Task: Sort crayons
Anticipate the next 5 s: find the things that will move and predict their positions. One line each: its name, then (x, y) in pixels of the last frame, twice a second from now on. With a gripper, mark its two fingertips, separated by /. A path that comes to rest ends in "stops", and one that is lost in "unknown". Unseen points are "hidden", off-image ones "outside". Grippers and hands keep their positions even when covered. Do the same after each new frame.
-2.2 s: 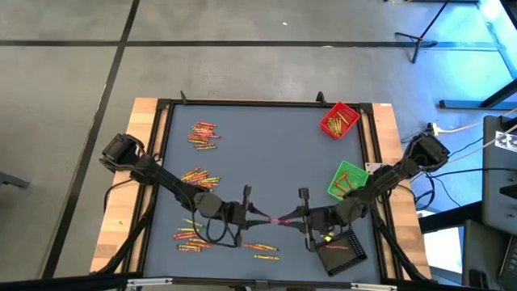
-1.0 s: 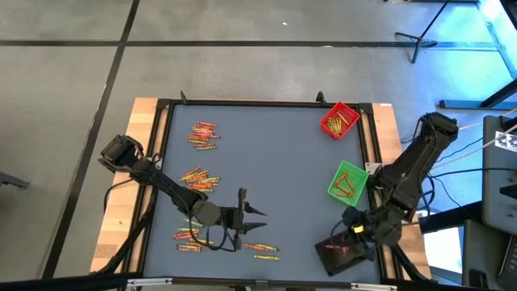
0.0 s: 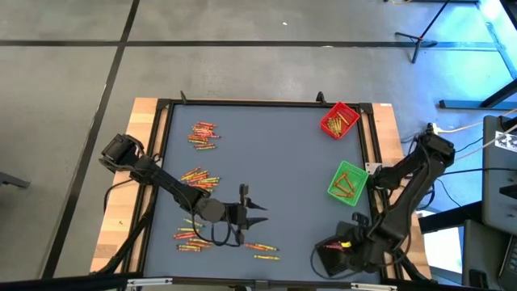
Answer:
yellow crayon: (267, 247) (267, 247) (267, 247) (267, 247) (267, 242) (273, 224) (295, 193) (326, 158) (331, 135) (334, 124) (334, 125)
robot's right gripper: (343, 249)/(344, 243) (301, 244)/(301, 231) (273, 247)/(273, 235) (273, 251)/(273, 242) (273, 240)/(273, 238) (274, 226)/(274, 226) (302, 190)/(302, 190) (331, 144)/(332, 143) (335, 126)/(335, 126) (338, 127)/(341, 126) (304, 141)/(310, 134)

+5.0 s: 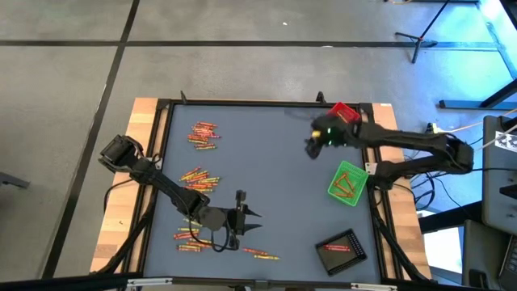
orange crayon: (255, 251) (255, 251) (255, 251) (255, 251) (257, 248) (260, 232) (261, 221) (263, 217) (263, 217) (291, 200) (319, 192)
robot's left gripper: (263, 218)/(262, 225) (256, 233)/(253, 240) (251, 242)/(249, 249) (253, 245)/(251, 252) (252, 245)/(252, 245) (256, 230)/(256, 231) (261, 218)/(261, 219) (262, 217)/(262, 217) (262, 217)/(262, 218) (258, 222)/(258, 229) (258, 222)/(258, 229)
robot's right gripper: (304, 141)/(310, 134) (282, 192)/(283, 181) (275, 218)/(275, 205) (275, 217)/(275, 205) (275, 217)/(275, 205) (275, 222)/(275, 209) (270, 229)/(269, 210) (266, 222)/(266, 213) (266, 218)/(266, 217) (289, 200)/(289, 198) (332, 182)/(332, 181)

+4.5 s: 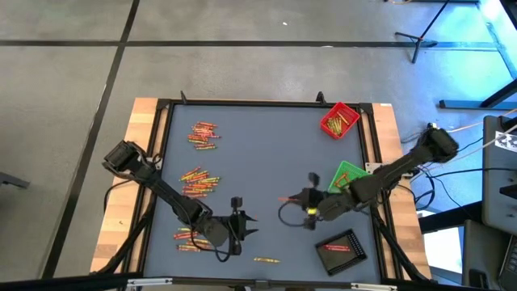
orange crayon: (291, 200) (319, 192) (341, 185) hidden hidden (343, 184) stops
yellow crayon: (267, 259) (267, 259) (267, 259) (267, 259) (267, 259) (267, 259) (267, 259) (267, 259) (267, 257) (268, 252) (278, 219)
robot's right gripper: (289, 200)/(289, 198) (332, 182)/(332, 181) (350, 180)/(351, 178) (347, 182)/(351, 177) (305, 207)/(308, 196) (283, 239)/(282, 227) (277, 258)/(274, 246) (271, 267)/(268, 255) (272, 258)/(271, 250) (271, 252)/(271, 250) (280, 226)/(280, 225)

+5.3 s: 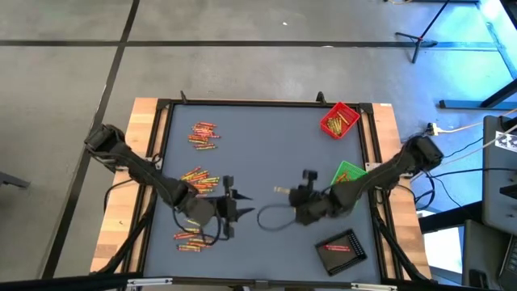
yellow crayon: (286, 191) (310, 156) (330, 127) (333, 124) stops
robot's left gripper: (254, 199)/(254, 207) (241, 175)/(242, 183) (235, 154)/(237, 161) (235, 142)/(237, 149) (234, 133)/(237, 140) (219, 111)/(221, 117) (215, 115)/(215, 120) (215, 120)/(215, 125) stops
robot's right gripper: (291, 192)/(291, 191) (321, 140)/(322, 139) (338, 124)/(339, 123) (335, 121)/(341, 118) (303, 113)/(312, 105) (281, 134)/(286, 122) (279, 152)/(281, 139) stops

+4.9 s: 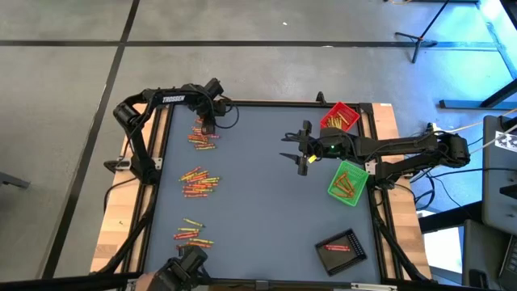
orange crayon: (206, 122) (206, 122) (207, 118) (215, 116) (232, 132) (250, 149) (255, 152) (257, 153) (284, 157) (317, 163) (336, 174)
robot's left gripper: (214, 120)/(214, 125) (213, 124)/(213, 125) (214, 114)/(214, 115) (234, 110)/(234, 110) (256, 133)/(256, 133) (261, 153)/(261, 153) (264, 153)/(264, 153) (264, 153)/(264, 154) (262, 148)/(262, 155) (260, 141)/(261, 149) (260, 141)/(261, 149)
robot's right gripper: (280, 153)/(282, 141) (280, 153)/(282, 141) (282, 149)/(286, 137) (284, 149)/(290, 133) (278, 151)/(282, 135) (266, 157)/(267, 140) (261, 158)/(261, 146) (257, 155)/(257, 154) (270, 152)/(270, 151) (310, 162)/(310, 161) (339, 184)/(340, 183)

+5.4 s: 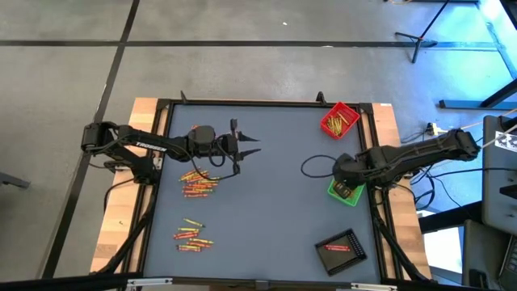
orange crayon: (203, 127) (203, 127) hidden hidden (203, 127) (203, 127) (203, 127) (202, 127) (202, 125) (204, 122) (207, 116)
robot's left gripper: (260, 142)/(261, 149) (260, 140)/(261, 148) (242, 131)/(243, 138) (215, 112)/(217, 117) (206, 111)/(207, 117) (204, 121)/(204, 126) (205, 123)/(206, 128) (205, 122)/(206, 127) (204, 123)/(205, 126) (206, 123)/(206, 123) (216, 104)/(216, 105)
robot's right gripper: (346, 184)/(348, 182) (332, 186)/(338, 179) (298, 167)/(301, 158) (289, 157)/(292, 147) (288, 154)/(289, 144) (284, 155)/(285, 145) stops

